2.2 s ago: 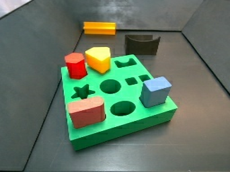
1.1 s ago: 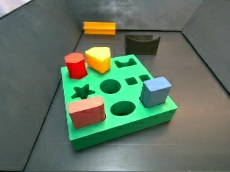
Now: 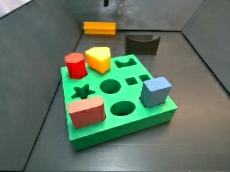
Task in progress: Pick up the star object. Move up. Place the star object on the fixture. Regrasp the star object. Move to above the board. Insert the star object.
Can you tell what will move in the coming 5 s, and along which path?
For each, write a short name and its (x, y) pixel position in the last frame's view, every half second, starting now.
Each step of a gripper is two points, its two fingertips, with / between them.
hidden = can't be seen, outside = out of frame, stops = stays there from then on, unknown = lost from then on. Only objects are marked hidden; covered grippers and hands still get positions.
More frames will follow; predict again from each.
orange star peg: (100, 28) (100, 28) (99, 29) (99, 29) (98, 30) (98, 30) (98, 30) (97, 30) (97, 28) (97, 22) (98, 16)
gripper: (120, 14)/(108, 8) (118, 19)/(109, 12) (113, 24)/(107, 16) (114, 30)/(109, 22) (113, 36)/(110, 28) (113, 41)/(110, 33) (106, 40)/(105, 32) (103, 37)/(103, 33) (103, 35)/(103, 32) (105, 33)/(105, 29) (105, 24)/(105, 21)

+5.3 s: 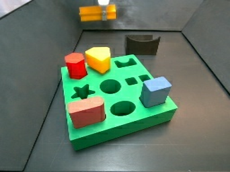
orange star peg: (98, 13) hidden hidden (96, 0) (109, 0) (124, 0) (136, 0) (145, 0) (144, 4) (144, 17) (144, 26)
gripper: (105, 20)/(105, 17) (105, 9)/(105, 6) outside outside outside outside (148, 1)/(137, 2) (149, 2)/(139, 2) (148, 9)/(138, 9) (146, 28)/(136, 28) (147, 39)/(138, 39)

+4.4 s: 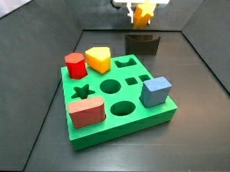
orange star peg: (144, 15) (144, 24) (144, 30) stops
gripper: (146, 25)/(137, 24) (146, 39)/(137, 39) (151, 40)/(134, 40) (155, 29)/(134, 29) (159, 13)/(136, 13) outside outside outside outside outside outside

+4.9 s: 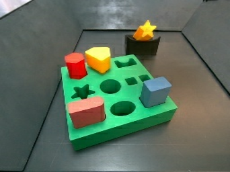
orange star peg: (144, 32) (144, 32) (144, 32) (144, 32) (148, 26) (155, 12) (157, 2) (143, 1) (124, 4) (111, 10) (99, 17)
gripper: outside outside (161, 13)/(136, 13) (158, 30)/(135, 31) (156, 30)/(145, 30) (165, 12)/(154, 12) outside outside outside outside outside

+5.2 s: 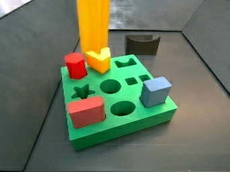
orange star peg: (93, 20) (91, 32) (80, 37) (77, 44) (78, 55) (81, 61) (84, 65) (83, 68) (84, 67) (84, 67) (84, 65)
green shape board: (114, 100) (114, 100) (114, 100) (114, 100) (114, 100) (115, 102) (118, 105) stops
red hexagonal peg: (76, 66) (76, 66) (76, 66) hidden hidden hidden (78, 69) hidden hidden hidden (79, 69)
yellow angular peg: (98, 60) (98, 60) (98, 60) (98, 60) (98, 60) (100, 61) (102, 62) stops
blue rectangular peg: (156, 92) (156, 92) (156, 92) (156, 92) (156, 92) (158, 94) (160, 96) stops
salmon rounded peg: (87, 112) (87, 112) (87, 112) (87, 112) (87, 112) (89, 114) (91, 118) (92, 118) stops
gripper: outside (100, 9)/(77, 5) (89, 25)/(68, 20) (85, 35)/(65, 29) (84, 53)/(67, 47) (83, 58)/(66, 51) (91, 60)/(73, 53) (89, 64)/(71, 57) (91, 63)/(72, 56) (91, 63)/(72, 56) (93, 59)/(74, 53)

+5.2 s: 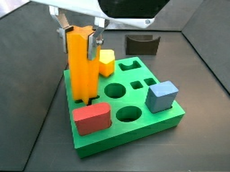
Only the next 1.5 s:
orange star peg: (84, 65) (88, 69) (96, 76) (95, 77)
green shape board: (119, 106) (122, 108) (128, 110) (128, 110)
red hexagonal peg: (79, 69) (80, 70) (85, 72) (85, 72)
yellow angular peg: (103, 63) (104, 64) (110, 65) (110, 65)
blue rectangular peg: (162, 97) (165, 98) (172, 100) (172, 100)
salmon rounded peg: (92, 119) (96, 121) (103, 124) (103, 124)
gripper: (93, 58)/(73, 52) (97, 63)/(77, 58) (106, 74)/(87, 69) (103, 77)/(84, 73)

